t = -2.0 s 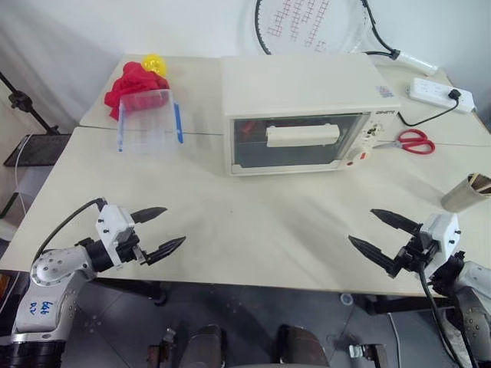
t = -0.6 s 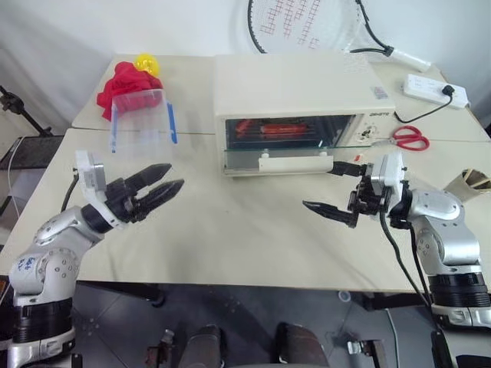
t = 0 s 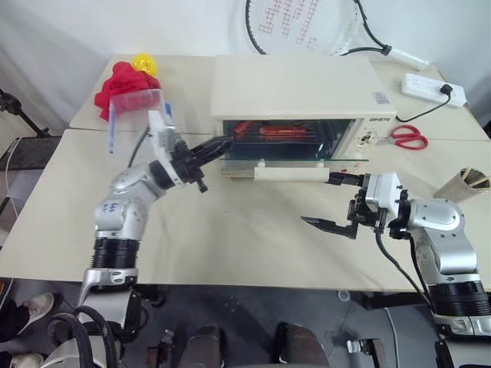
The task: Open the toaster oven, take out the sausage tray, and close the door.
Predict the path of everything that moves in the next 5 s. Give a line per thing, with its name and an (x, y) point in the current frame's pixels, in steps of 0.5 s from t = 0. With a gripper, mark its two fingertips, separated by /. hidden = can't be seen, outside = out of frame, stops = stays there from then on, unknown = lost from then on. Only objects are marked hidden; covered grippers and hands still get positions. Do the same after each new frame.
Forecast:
glass oven door with white handle: (288, 167) (294, 198) (283, 204) (280, 204) (275, 203) (273, 202) (271, 201) (268, 199) stops
metal baking tray: (278, 128) (291, 130) (281, 129) (279, 128) (274, 127) (272, 127) (270, 127) (269, 128) stops
curved red sausage: (243, 126) (257, 125) (247, 125) (244, 124) (239, 124) (238, 124) (237, 123) (238, 125) stops
straight red sausage: (283, 131) (296, 133) (286, 132) (283, 130) (278, 130) (277, 129) (275, 129) (275, 132) stops
left gripper: (232, 136)/(233, 142) (251, 189)/(252, 192) (248, 200)/(251, 207) (213, 177)/(228, 198) (190, 171)/(219, 197) (201, 153)/(228, 180) (212, 136)/(238, 164) (220, 125)/(244, 152) (221, 127)/(244, 154) (222, 127)/(243, 154) (217, 130)/(239, 157)
right gripper: (318, 176)/(301, 217) (363, 215)/(342, 248) (385, 182)/(354, 213) (311, 136)/(288, 169) (284, 125)/(276, 153) (278, 129)/(273, 149) (273, 133)/(270, 146) (269, 142)/(268, 148) (269, 155)/(268, 161) (282, 128)/(272, 153) (266, 149)/(260, 166)

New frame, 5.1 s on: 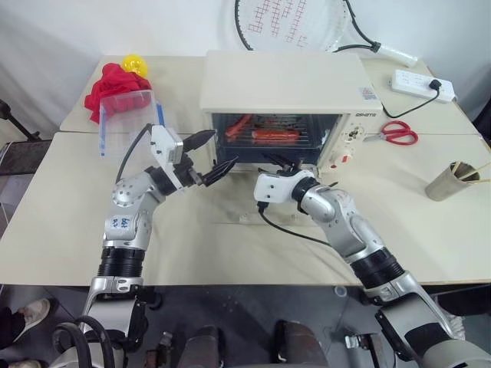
glass oven door with white handle: (268, 198) (268, 198) (268, 198) (266, 197) (264, 195) (270, 195) (273, 195) (276, 195) stops
metal baking tray: (269, 131) (269, 131) (269, 131) (268, 140) (266, 154) (278, 170) (297, 181) (287, 182) (274, 182) (267, 182) (259, 184)
curved red sausage: (239, 127) (239, 127) (237, 126) (239, 133) (240, 146) (247, 166) (262, 176) (251, 178) (237, 180) (233, 181) (239, 186)
straight red sausage: (275, 136) (275, 136) (275, 136) (275, 147) (274, 165) (287, 181) (306, 191) (297, 191) (286, 190) (280, 190) (274, 191)
left gripper: (216, 130)/(238, 157) (216, 135)/(238, 161) (218, 133)/(240, 158) (223, 128)/(243, 155) (226, 125)/(246, 151) (226, 146)/(236, 176) (180, 143)/(188, 177) (196, 159)/(199, 181) (218, 169)/(217, 179) (230, 176)/(227, 181) (231, 181)/(229, 185)
right gripper: (262, 153)/(257, 169) (269, 139)/(261, 162) (269, 140)/(268, 148) (268, 152)/(268, 158) (266, 171)/(268, 179) (279, 188)/(282, 195) (298, 199)/(301, 206) (290, 200)/(292, 206) (279, 199)/(281, 205) (273, 198)/(276, 205) (275, 195)/(275, 209)

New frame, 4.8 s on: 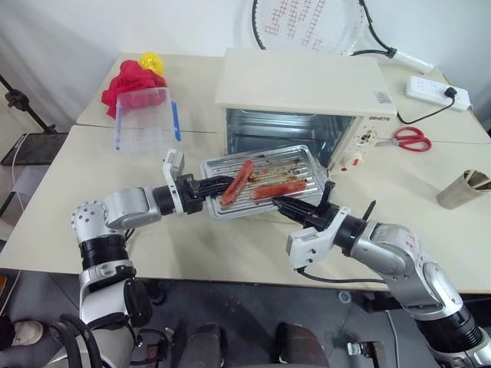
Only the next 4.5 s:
glass oven door with white handle: (278, 195) (278, 195) (278, 195) (278, 195) (280, 181) (288, 149) (289, 142) stops
metal baking tray: (265, 182) (250, 186) (202, 193) (155, 200) (138, 198) (169, 199) (229, 213) (265, 221) (276, 227) (287, 232)
curved red sausage: (239, 182) (239, 192) (197, 206) (156, 220) (140, 219) (164, 222) (209, 231) (238, 234) (252, 236) (266, 238)
straight red sausage: (278, 189) (266, 192) (222, 193) (179, 194) (161, 188) (191, 194) (244, 218) (274, 231) (285, 238) (295, 244)
left gripper: (235, 179)/(232, 183) (226, 185)/(224, 189) (181, 199)/(181, 204) (137, 214)/(138, 219) (121, 215)/(122, 219) (147, 211)/(148, 216) (199, 213)/(198, 217) (231, 215)/(229, 220) (240, 219)/(240, 222) (250, 222)/(250, 225)
right gripper: (272, 198)/(275, 205) (281, 191)/(275, 215) (299, 202)/(296, 218) (318, 213)/(317, 220) (329, 191)/(329, 195) (340, 160)/(336, 170) (383, 197)/(367, 228) (402, 222)/(382, 257) (399, 230)/(379, 265) (396, 238)/(375, 273)

